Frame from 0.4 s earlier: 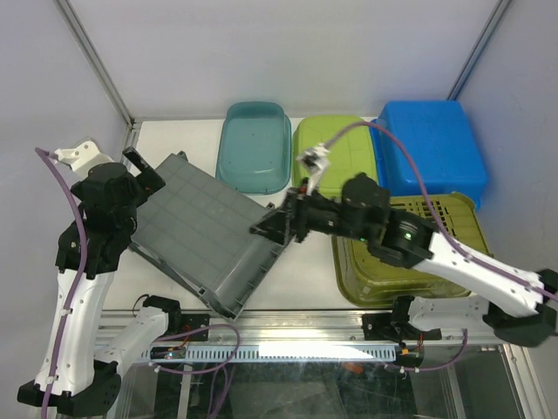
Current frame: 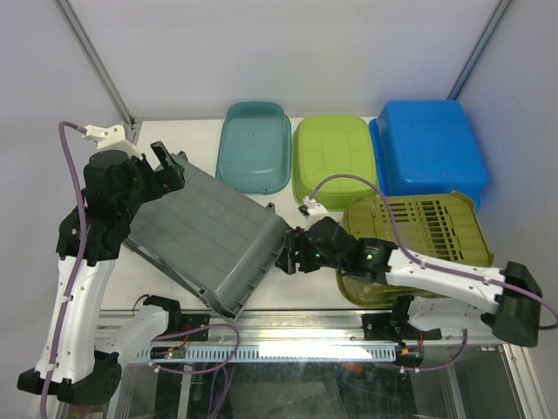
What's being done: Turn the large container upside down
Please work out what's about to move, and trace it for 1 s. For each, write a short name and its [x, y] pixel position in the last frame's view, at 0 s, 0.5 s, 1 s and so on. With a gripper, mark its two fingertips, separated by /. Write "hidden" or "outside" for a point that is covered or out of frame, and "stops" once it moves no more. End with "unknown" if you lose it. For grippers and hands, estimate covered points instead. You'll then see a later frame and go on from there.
large gray plastic bin: [203, 233] [159, 217] [163, 214]
robot's left gripper: [148, 179]/[182, 167] [150, 172]/[184, 162] [178, 188]/[208, 181]
robot's right gripper: [276, 262]/[293, 258] [209, 250]/[227, 245] [313, 209]/[345, 214]

